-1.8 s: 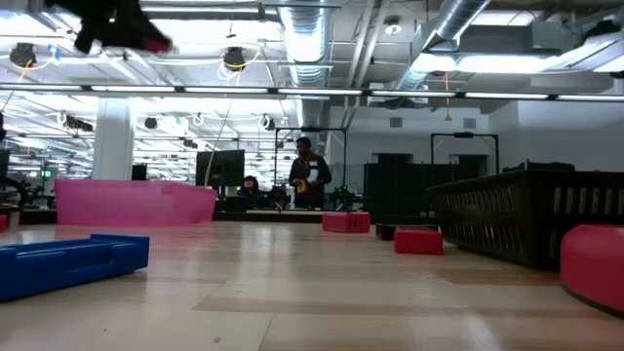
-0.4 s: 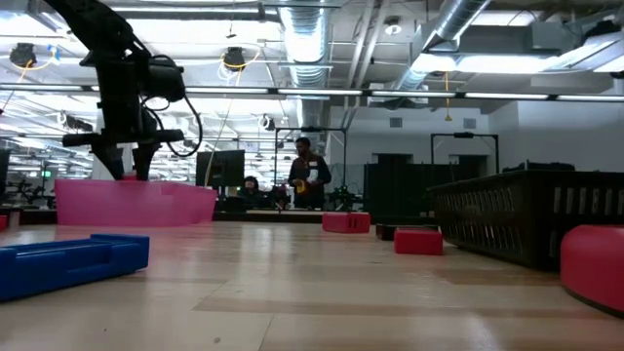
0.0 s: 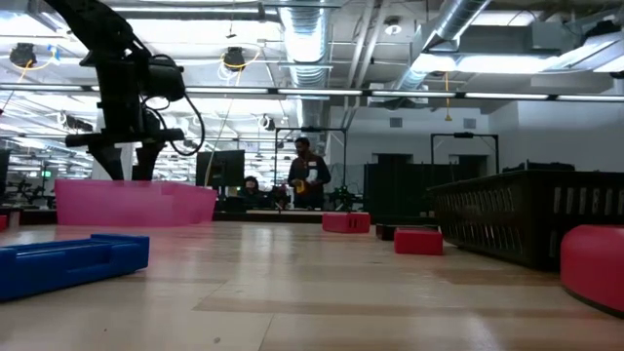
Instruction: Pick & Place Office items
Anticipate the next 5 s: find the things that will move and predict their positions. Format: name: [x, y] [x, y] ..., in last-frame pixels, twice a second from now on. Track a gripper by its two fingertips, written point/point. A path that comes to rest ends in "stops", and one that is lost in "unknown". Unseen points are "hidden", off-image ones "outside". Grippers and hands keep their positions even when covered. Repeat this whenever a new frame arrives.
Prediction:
red box with slots: [346, 222] [346, 222] [346, 222] [346, 222] [346, 222] [346, 222] [346, 222] [358, 219] [337, 220] [328, 220] [327, 220]
robot's left gripper: [123, 186]/[148, 184] [202, 108]/[214, 86] outside outside outside outside outside outside stops
robot's right gripper: outside outside [337, 37]/[356, 69] [310, 147]/[346, 178] [323, 186]/[359, 207] [320, 183]/[354, 205] [319, 192]/[353, 213] [336, 205]/[371, 220] [320, 197]/[355, 216] [300, 183]/[333, 207] [309, 190]/[343, 211]

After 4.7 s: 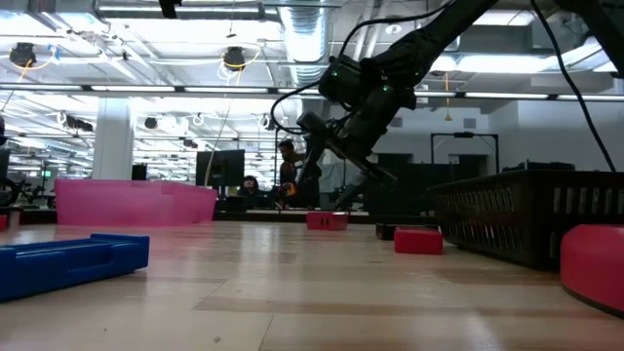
red box with slots: [327, 220] [327, 220] [327, 220] [326, 220] [326, 220] [318, 220] [321, 220] [324, 220] [340, 221] [377, 223] [379, 223]
robot's right gripper: [300, 183]/[333, 206] [308, 189]/[342, 210] [307, 190]/[341, 210] [301, 184]/[334, 207] [319, 195]/[355, 213] [341, 219]/[379, 231] [307, 177]/[338, 196] [289, 188]/[319, 209] [315, 202]/[348, 216] [345, 192]/[380, 199] [357, 191]/[393, 197]

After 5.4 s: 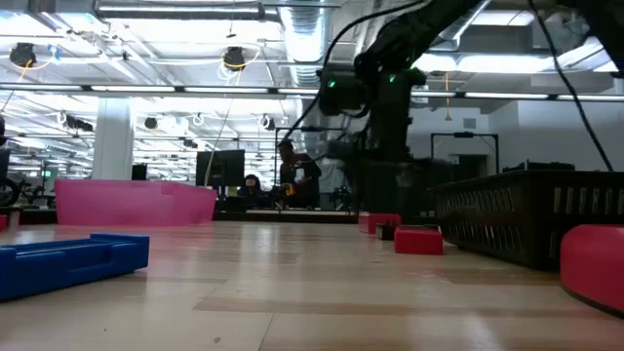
red box with slots: [379, 223] [374, 222] [375, 222] [375, 222] [347, 222] [317, 129] hidden hidden hidden hidden hidden
robot's left gripper: outside outside outside outside outside outside [228, 19]/outside outside outside outside outside
robot's right gripper: [359, 217]/[397, 221] [364, 231]/[401, 233] [374, 229]/[402, 227] [368, 228]/[391, 226] [337, 218]/[358, 225] [306, 170]/[326, 186] outside/[312, 1] outside outside outside outside

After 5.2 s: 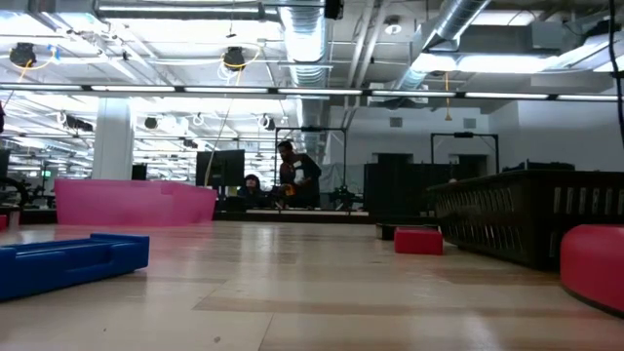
red box with slots: hidden hidden hidden hidden hidden hidden hidden [214, 2] [202, 62] [176, 140] hidden
robot's left gripper: outside outside outside outside outside outside outside outside [177, 52]/[187, 48] [181, 141]/[192, 138] [136, 179]/[149, 179]

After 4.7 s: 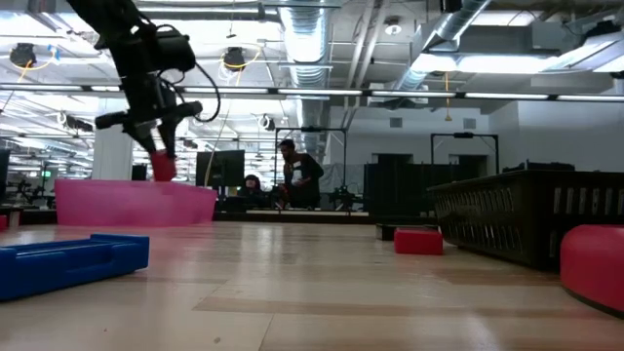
black whiteboard eraser: [406, 232] [406, 232] [406, 232] [406, 232] [406, 232] [406, 232] [406, 232] [406, 232] [406, 232] [406, 232] [425, 200]
robot's left gripper: [161, 158]/[172, 156] [142, 181]/[158, 180] [193, 123]/[209, 105] [245, 76]/[246, 57] [268, 124]/[273, 119] [241, 71]/[246, 60] [226, 46]/[230, 30] [226, 46]/[231, 29] [227, 46]/[231, 29] [228, 42]/[233, 24] [228, 40]/[233, 21]
robot's right gripper: outside outside outside/[418, 8] outside/[439, 5] [449, 9]/[456, 48] [415, 136]/[416, 147] [413, 203]/[400, 203] [393, 211]/[385, 212] [383, 211]/[375, 213] [391, 246]/[383, 241] [365, 234]/[367, 231]

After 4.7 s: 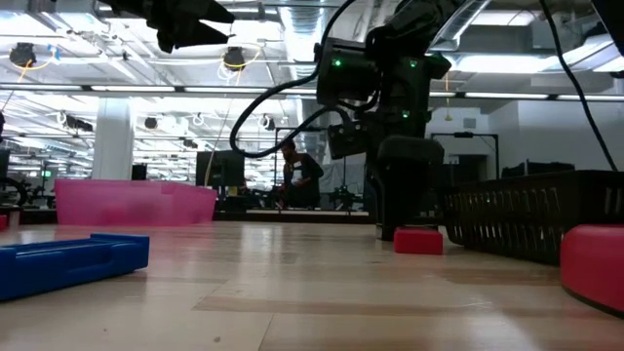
black whiteboard eraser: [406, 232] [438, 179] [470, 127] hidden hidden hidden hidden hidden hidden hidden hidden
robot's left gripper: [228, 40]/[233, 22] [229, 37]/[234, 17] [229, 38]/[234, 17] [226, 40]/[232, 21] [198, 43]/[204, 21] [190, 56]/[196, 34] [96, 149]/[123, 134] [21, 184]/[55, 184] outside/[25, 189] outside outside
robot's right gripper: [387, 246]/[383, 240] [329, 193]/[335, 194] [410, 118]/[411, 130] [496, 154]/[485, 165] [481, 174]/[469, 187] [387, 90]/[385, 121] [328, 11]/[336, 44] outside outside outside outside

